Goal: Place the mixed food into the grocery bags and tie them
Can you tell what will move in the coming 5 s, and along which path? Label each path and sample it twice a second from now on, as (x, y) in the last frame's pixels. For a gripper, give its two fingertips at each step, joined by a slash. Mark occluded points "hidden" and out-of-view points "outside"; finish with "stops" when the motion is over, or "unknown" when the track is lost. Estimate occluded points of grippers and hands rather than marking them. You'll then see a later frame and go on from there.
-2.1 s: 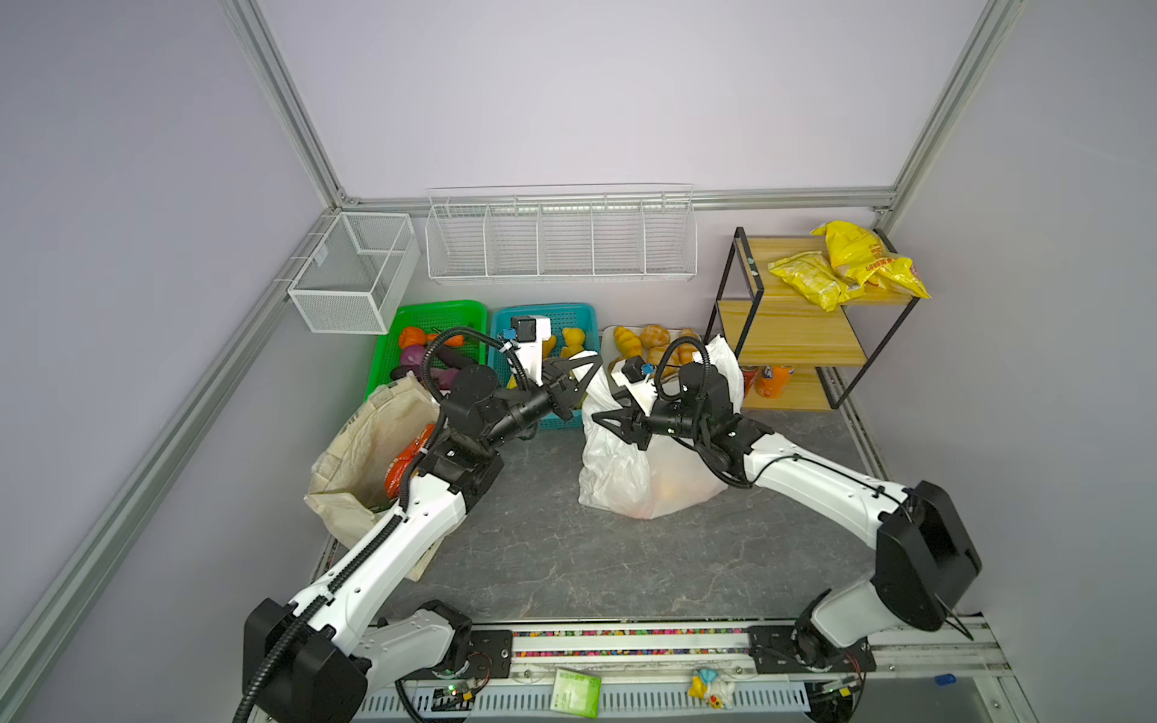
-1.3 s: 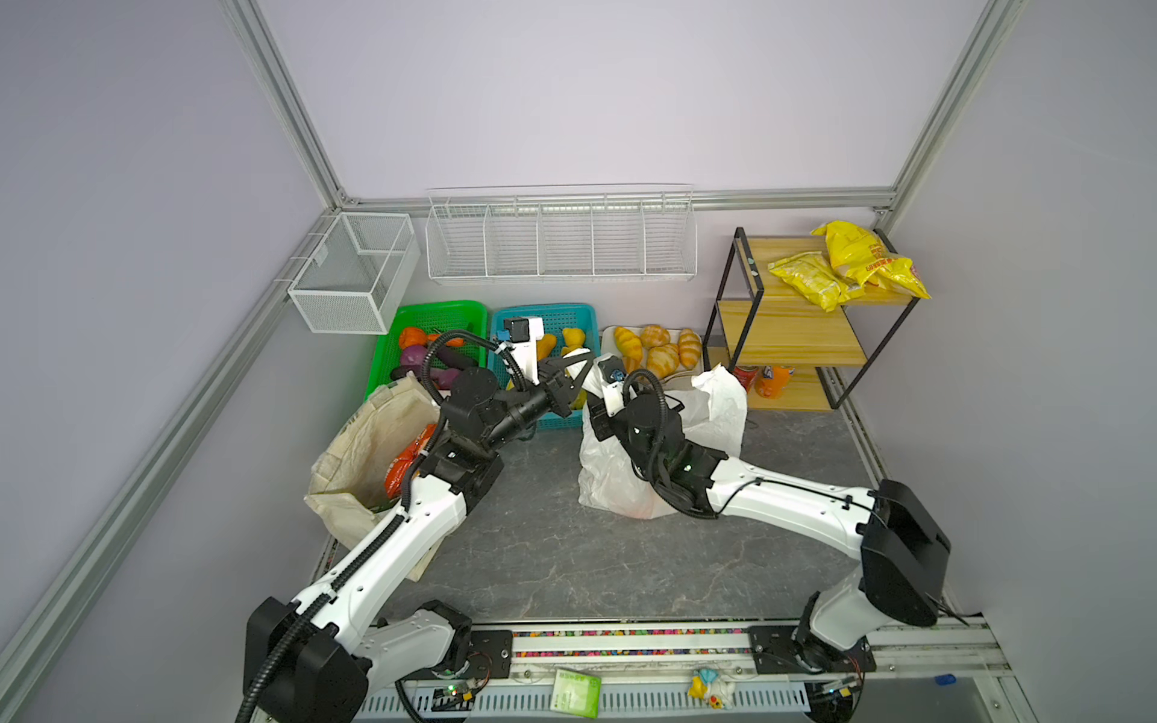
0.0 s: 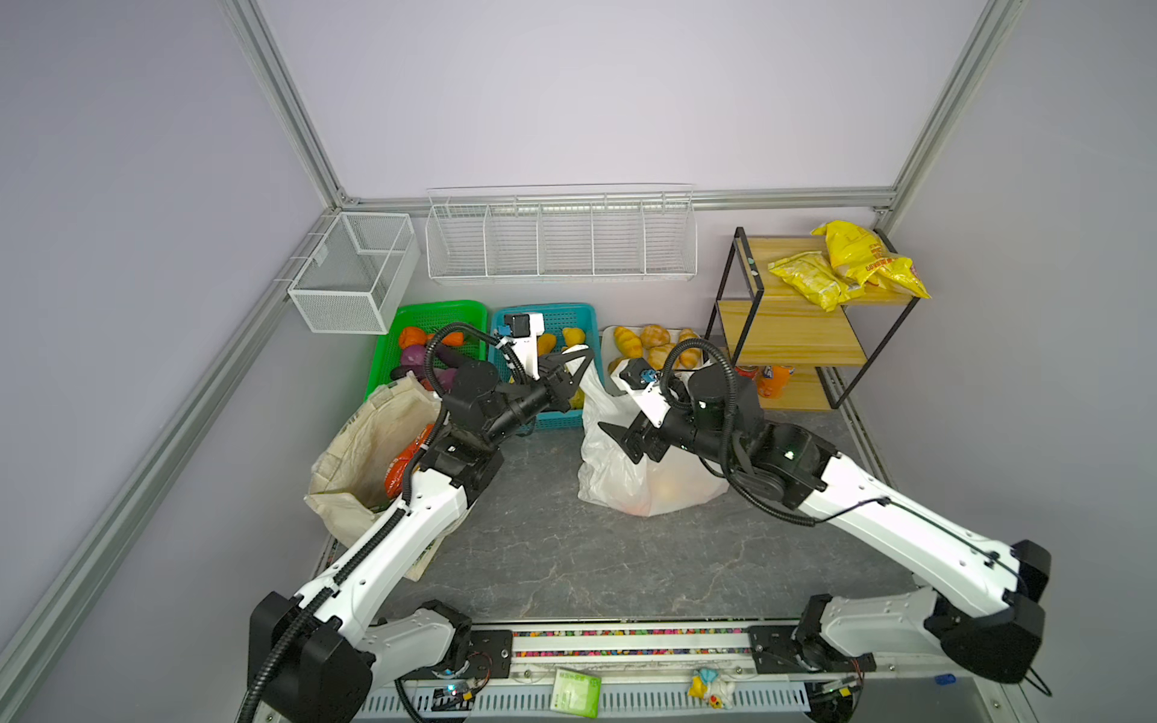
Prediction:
left gripper: (588, 349)/(591, 354) (586, 347)/(590, 353) (584, 344)/(588, 350) (578, 344)/(581, 350) (594, 346)/(597, 351) (646, 347)/(648, 352) (697, 348)/(700, 354) (726, 349)/(727, 354) (721, 349)/(721, 354) (716, 352)/(717, 357) (709, 360)/(711, 365)
right gripper: (598, 423)/(625, 427) (660, 464)/(698, 469) (713, 427)/(733, 440) (715, 401)/(730, 414) (709, 390)/(725, 401) (710, 390)/(726, 401) (710, 390)/(726, 401) (702, 400)/(719, 410) (685, 402)/(702, 408) (681, 387)/(692, 392) (685, 396)/(692, 407)

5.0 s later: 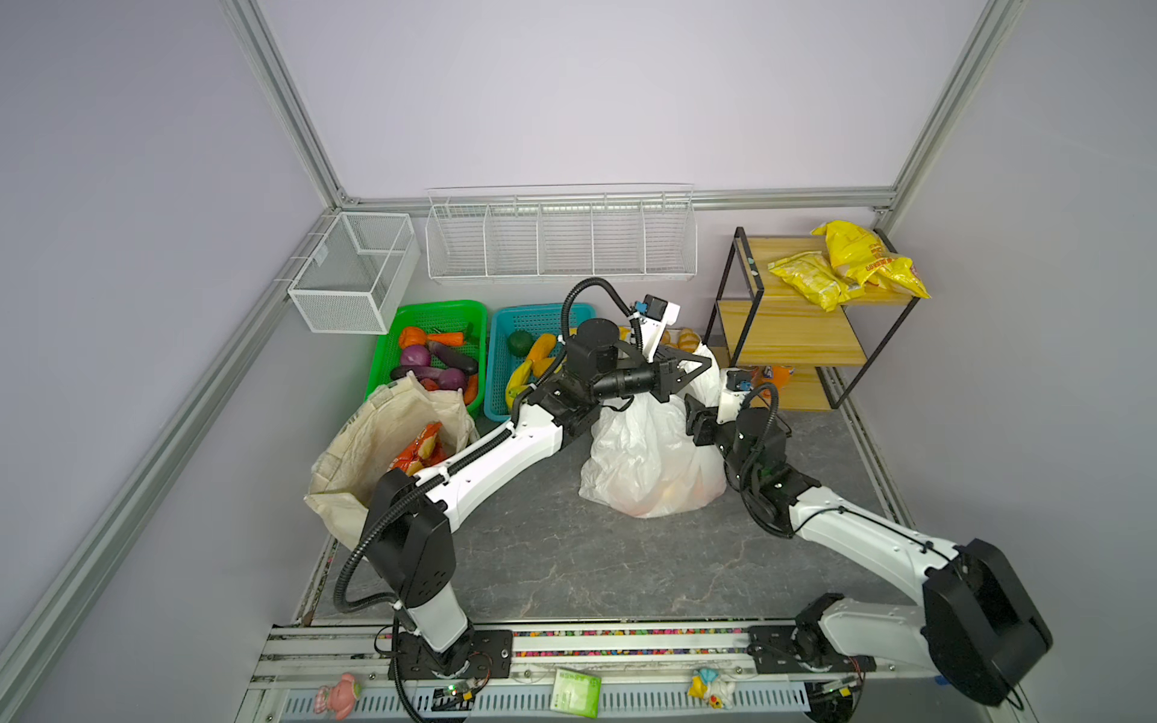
left gripper: (709, 360)/(711, 365) (703, 348)/(705, 354) (701, 347)/(703, 352) (705, 347)/(707, 352) (656, 356)/(680, 381) (595, 392)/(578, 436) (590, 378)/(598, 410) (600, 365)/(624, 376) (624, 368)/(624, 374) (633, 376)/(634, 381) (657, 389)/(658, 395)
right gripper: (685, 396)/(692, 407) (679, 395)/(694, 394) (692, 378)/(711, 352) (689, 380)/(711, 369) (694, 372)/(696, 378) stops

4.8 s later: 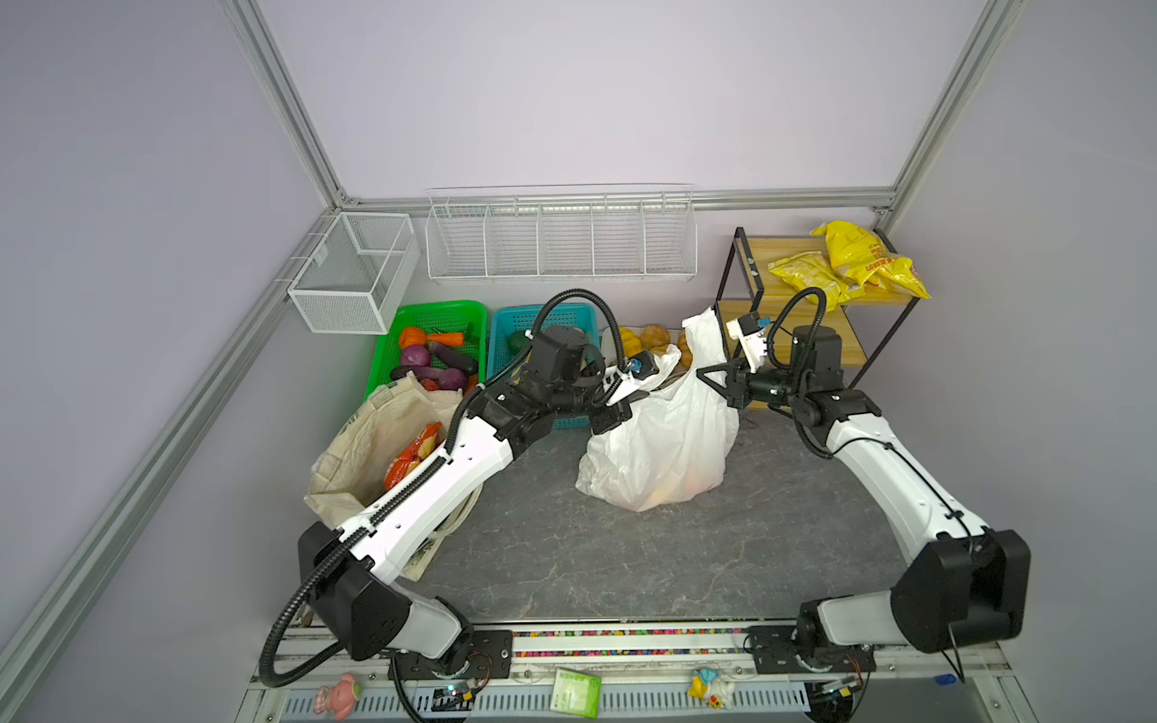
left gripper: (647, 392)/(649, 398) (671, 385)/(673, 390) (675, 379)/(677, 384) (677, 379)/(679, 385) (678, 380)/(680, 385) (678, 380)/(680, 385) (653, 369)/(648, 383) (658, 349)/(659, 371) (693, 337)/(698, 348) (687, 337)/(689, 342) (678, 356)/(678, 362)
right gripper: (696, 371)/(698, 376) (689, 378)/(687, 383) (684, 382)/(682, 388) (681, 383)/(679, 389) (674, 383)/(673, 389) (678, 378)/(676, 383) stops

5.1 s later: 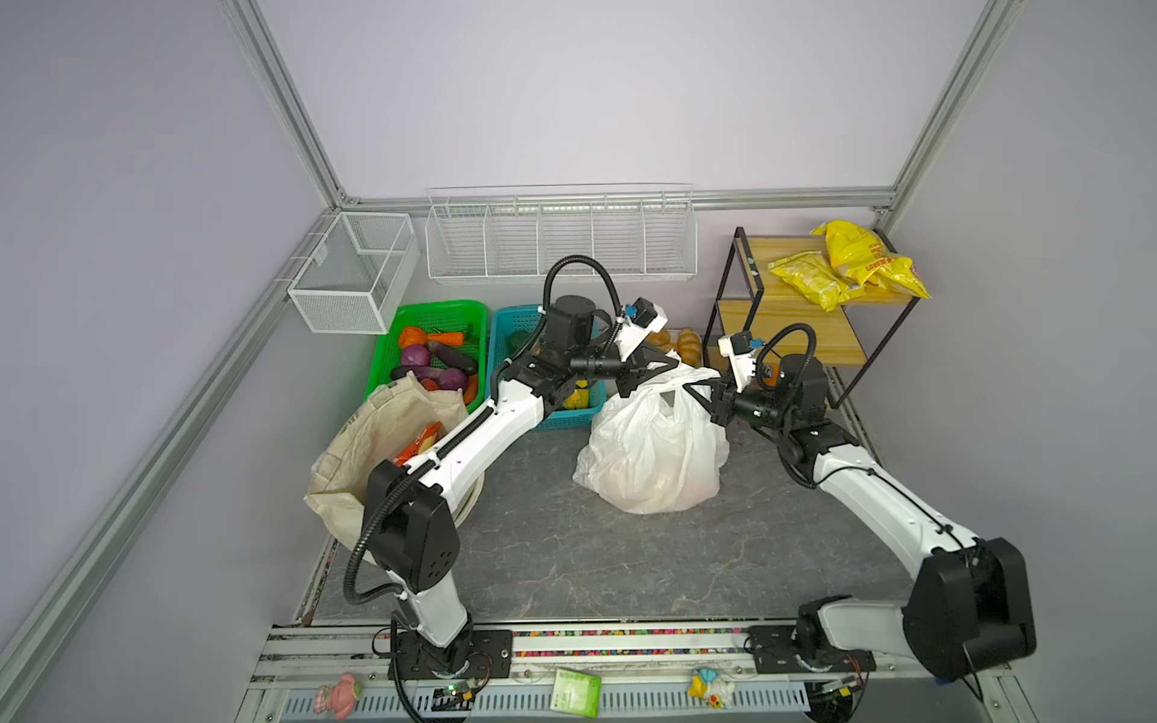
left gripper: (676, 361)/(676, 367) (667, 396)/(666, 403) (663, 410)/(662, 418) (663, 411)/(661, 418) (662, 413)/(660, 420) (662, 414)/(660, 421) (658, 414)/(667, 434) (663, 407)/(670, 421) (668, 401)/(672, 408) (662, 399)/(665, 405) (654, 399)/(656, 405)
right gripper: (683, 381)/(683, 387) (685, 388)/(683, 395) (685, 388)/(682, 400) (683, 388)/(678, 403) (682, 387)/(676, 404) (685, 382)/(681, 400) (682, 383)/(678, 390) (679, 384)/(676, 390) (677, 385)/(675, 390) (681, 387)/(672, 402) (687, 389)/(669, 416)

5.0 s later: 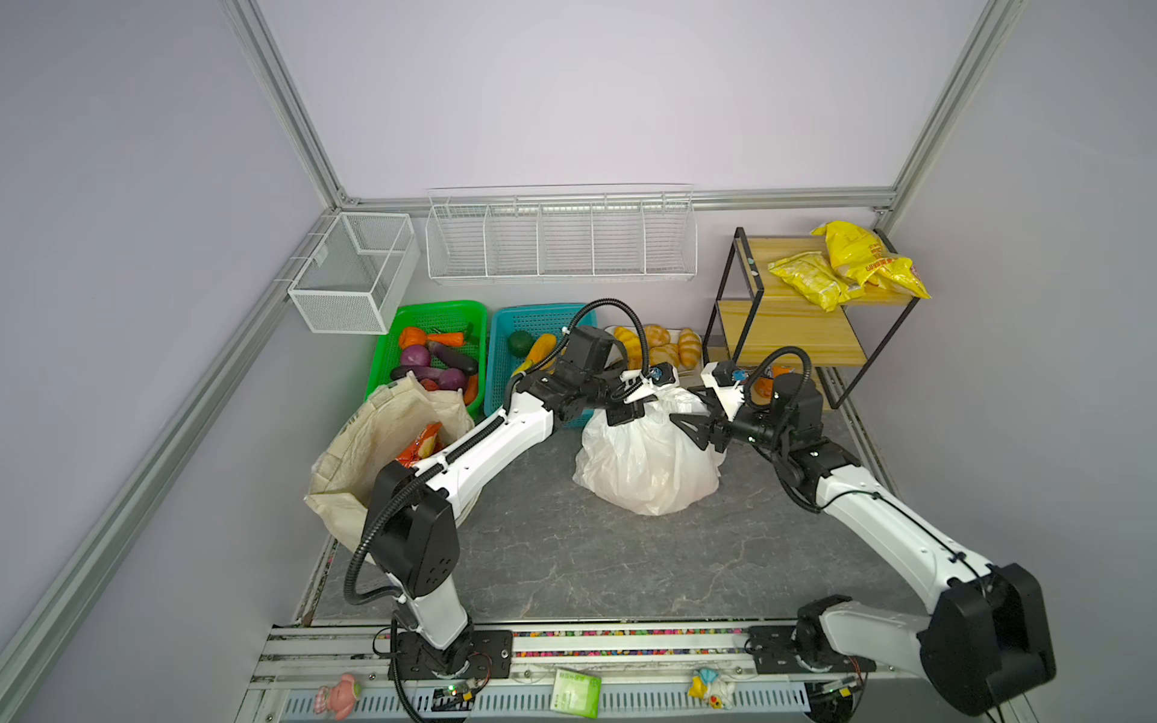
right gripper: (687, 389)/(669, 416) (686, 394)/(670, 418) (687, 398)/(687, 414) (691, 389)/(667, 416) (678, 394)/(663, 405) (675, 393)/(664, 402) (671, 391)/(665, 398) stops

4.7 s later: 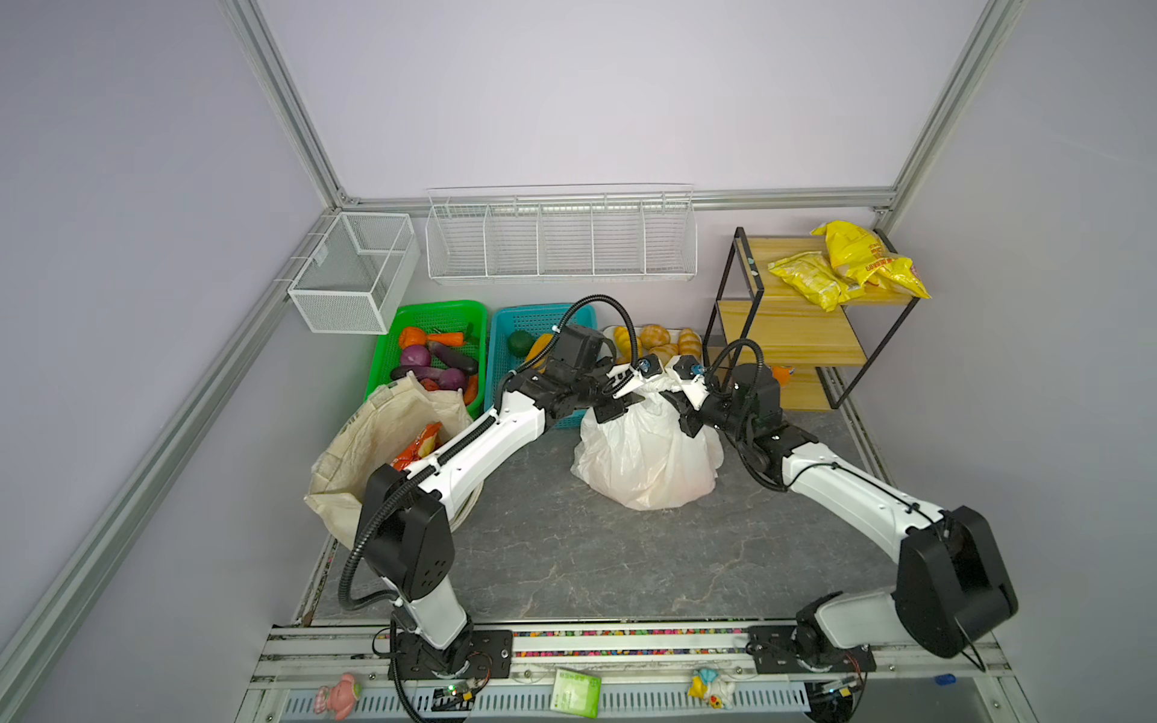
white plastic grocery bag: (647, 445) (647, 447) (647, 449) (647, 452) (654, 462) (658, 470) (658, 472) stops
left gripper: (642, 394)/(644, 399) (644, 395)/(646, 400) (646, 396)/(648, 401) (654, 405)/(655, 410) (680, 418)/(680, 424) (682, 427)/(681, 434) (661, 438)/(662, 444) (654, 446)/(656, 452) (662, 445)/(680, 462) (623, 424)/(648, 444) (622, 412)/(632, 441)
right gripper: (663, 390)/(660, 396) (664, 391)/(661, 397) (665, 392)/(663, 397) (664, 395)/(662, 400) (675, 402)/(671, 407) (680, 407)/(676, 412) (676, 410)/(672, 415) (673, 412)/(665, 418) (669, 414)/(664, 421) stops

